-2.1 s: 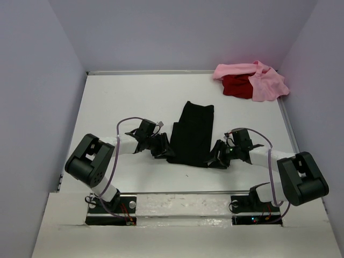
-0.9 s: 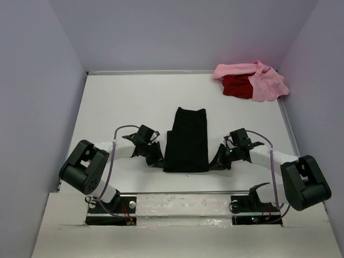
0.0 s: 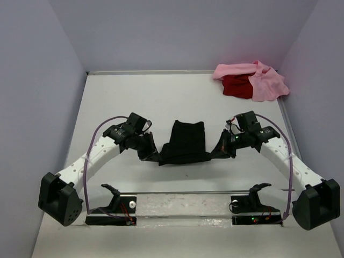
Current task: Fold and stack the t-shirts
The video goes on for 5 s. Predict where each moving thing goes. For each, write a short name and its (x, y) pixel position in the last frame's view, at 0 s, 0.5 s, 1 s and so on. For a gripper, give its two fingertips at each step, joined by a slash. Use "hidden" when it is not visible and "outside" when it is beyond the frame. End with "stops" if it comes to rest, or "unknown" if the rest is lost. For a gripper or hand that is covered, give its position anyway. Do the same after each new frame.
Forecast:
black t-shirt: (186, 145) (187, 138) (187, 131) (186, 131) (186, 146) (186, 153) (187, 147) (190, 139) (189, 134) stops
robot's left gripper: (161, 160)/(161, 160) (165, 146)/(165, 146) (164, 136)/(164, 136) (161, 141)/(161, 141) (156, 161)/(156, 161) (159, 157)/(159, 157) (170, 139)/(170, 139) (171, 137)/(171, 137) stops
robot's right gripper: (209, 157)/(209, 157) (206, 144)/(206, 144) (205, 134)/(205, 134) (206, 140)/(206, 140) (210, 159)/(210, 159) (207, 152)/(207, 152) (204, 141)/(204, 141) (209, 133)/(209, 133) (206, 127)/(207, 127) (200, 109)/(207, 113) (202, 128)/(202, 128)

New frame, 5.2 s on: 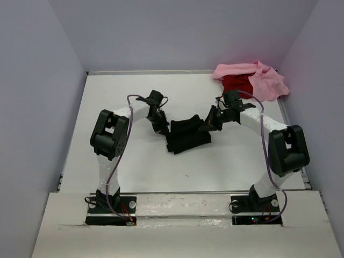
robot's left gripper: (170, 136)/(170, 136) (170, 136)/(170, 136) (170, 136)/(170, 136) (170, 136)/(170, 136) (170, 136)/(170, 136) (170, 136)/(170, 136) (170, 136)/(170, 136) (170, 135)/(170, 135) (170, 135)/(170, 135) (170, 135)/(170, 135) (164, 129)/(164, 129)
robot's right gripper: (199, 130)/(199, 130) (189, 135)/(189, 135) (188, 140)/(188, 140) (188, 137)/(188, 137) (187, 136)/(187, 136) (183, 143)/(183, 143) (179, 148)/(179, 148) (185, 147)/(185, 147) (183, 151)/(183, 151) stops

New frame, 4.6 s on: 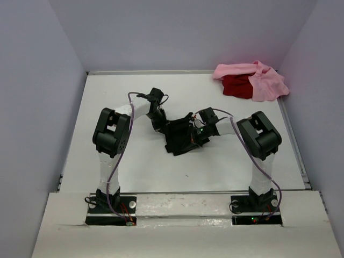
robot's left gripper: (169, 134)/(169, 134) (164, 124)/(164, 124) (164, 119)/(165, 119) (154, 127)/(168, 118) (153, 130)/(166, 121) (152, 138)/(165, 129) (152, 136)/(166, 126) (152, 137)/(166, 128) (158, 126)/(164, 122) (159, 127)/(167, 121) (162, 127)/(167, 123)
robot's right gripper: (182, 151)/(182, 151) (183, 153)/(183, 153) (183, 154)/(183, 154) (182, 152)/(184, 153) (175, 134)/(179, 138) (182, 101)/(187, 104) (195, 111)/(202, 113) (196, 115)/(203, 117) (195, 117)/(202, 120) stops

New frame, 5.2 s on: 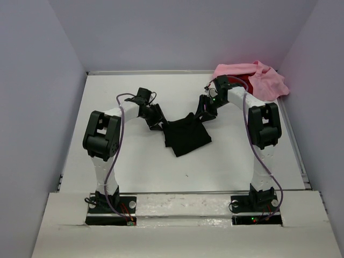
black t-shirt: (186, 135) (186, 135) (186, 135) (186, 135) (184, 133) (175, 122) (176, 119) (178, 117) (181, 121) (185, 129) (189, 135)
robot's left gripper: (163, 129)/(169, 125) (165, 128)/(168, 126) (165, 128)/(168, 126) (166, 128)/(168, 127) (167, 128)/(167, 128) (158, 109)/(158, 109) (156, 111)/(156, 111) (163, 105)/(163, 105) (167, 106)/(167, 106) (164, 123)/(164, 123) (171, 123)/(171, 123)
robot's right gripper: (194, 119)/(200, 122) (194, 118)/(199, 121) (194, 115)/(198, 117) (196, 117)/(196, 117) (196, 118)/(196, 118) (194, 111)/(194, 111) (194, 106)/(194, 106) (197, 105)/(197, 105) (204, 114)/(204, 114) (209, 127)/(209, 127) (209, 126)/(209, 126)

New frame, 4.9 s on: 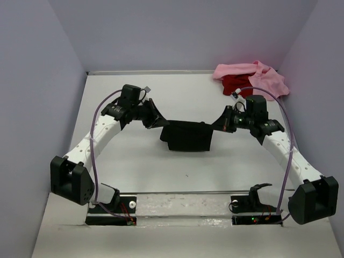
black t-shirt: (188, 136) (193, 133) (199, 131) (203, 131) (199, 135) (194, 120) (190, 99) (188, 94) (190, 109) (193, 129) (194, 145)
robot's left gripper: (169, 123)/(169, 123) (175, 124)/(175, 124) (181, 118)/(181, 118) (182, 118)/(182, 118) (182, 122)/(182, 122) (182, 88)/(182, 88) (161, 82)/(161, 82) (163, 76)/(163, 76) (183, 122)/(183, 122) (187, 148)/(187, 148) (176, 153)/(190, 150)
robot's right gripper: (209, 126)/(209, 126) (210, 124)/(210, 124) (216, 121)/(216, 121) (224, 123)/(224, 123) (221, 126)/(221, 126) (208, 98)/(208, 98) (199, 78)/(199, 78) (200, 79)/(200, 79) (209, 127)/(209, 127) (214, 154)/(229, 161) (215, 143)/(230, 150)

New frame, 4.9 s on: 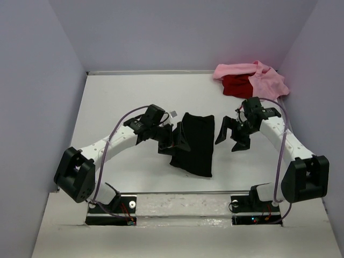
robot's left gripper: (177, 154)/(190, 150) (169, 151)/(185, 149) (155, 136)/(170, 131) (157, 139)/(171, 134) (161, 138)/(174, 132) (169, 139)/(181, 134) (176, 137)/(178, 136) (181, 136)/(181, 136) (189, 130)/(190, 129) (194, 131)/(195, 131) (193, 137)/(194, 137)
robot's right gripper: (216, 143)/(231, 150) (210, 142)/(222, 149) (206, 133)/(215, 139) (204, 132)/(212, 137) (204, 132)/(211, 137) (205, 134)/(209, 137) (207, 136)/(207, 136) (207, 135)/(207, 135) (209, 131)/(209, 131) (211, 132)/(211, 132) (213, 137)/(213, 137)

